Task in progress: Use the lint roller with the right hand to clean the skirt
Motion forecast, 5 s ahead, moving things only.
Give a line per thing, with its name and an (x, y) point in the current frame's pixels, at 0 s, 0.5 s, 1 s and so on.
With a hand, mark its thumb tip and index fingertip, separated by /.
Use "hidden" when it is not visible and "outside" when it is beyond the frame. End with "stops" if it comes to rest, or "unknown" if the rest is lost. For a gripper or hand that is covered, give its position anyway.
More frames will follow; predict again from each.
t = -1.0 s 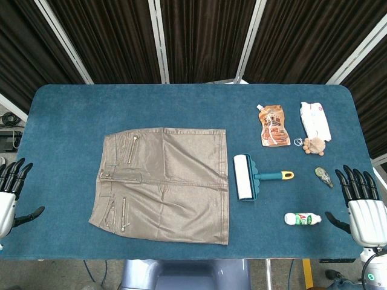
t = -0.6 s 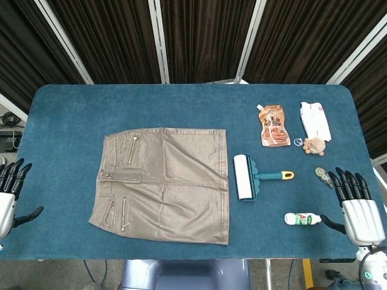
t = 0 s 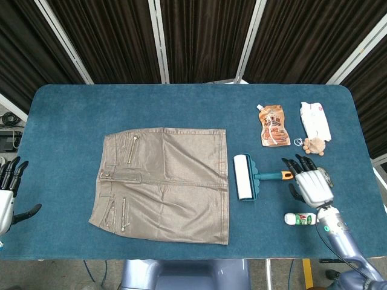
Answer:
teal lint roller with yellow handle tip: (255, 177) (255, 177) (255, 177) (252, 174) (235, 171) (200, 175) (196, 174) (220, 158) (203, 173) (170, 201) (196, 175)
right robot hand: (290, 184)/(282, 159) (272, 186)/(260, 163) (267, 183)/(256, 163) (268, 184)/(258, 168) (250, 176)/(241, 163) (210, 175)/(203, 166) (203, 172)/(197, 164) (225, 156)/(218, 149) (207, 168)/(201, 162) (174, 193)/(167, 190) (200, 171)/(193, 166)

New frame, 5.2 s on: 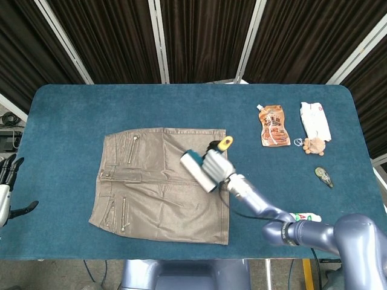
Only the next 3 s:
teal lint roller with yellow handle tip: (206, 165) (211, 169) (187, 192) (196, 187) (238, 163) (259, 159) (256, 161)
right robot hand: (210, 162)/(204, 156) (214, 167)/(208, 161) (191, 187)/(185, 182) (200, 183)/(194, 177) (244, 164)/(239, 154) (267, 164)/(263, 149) (265, 166)/(261, 149)

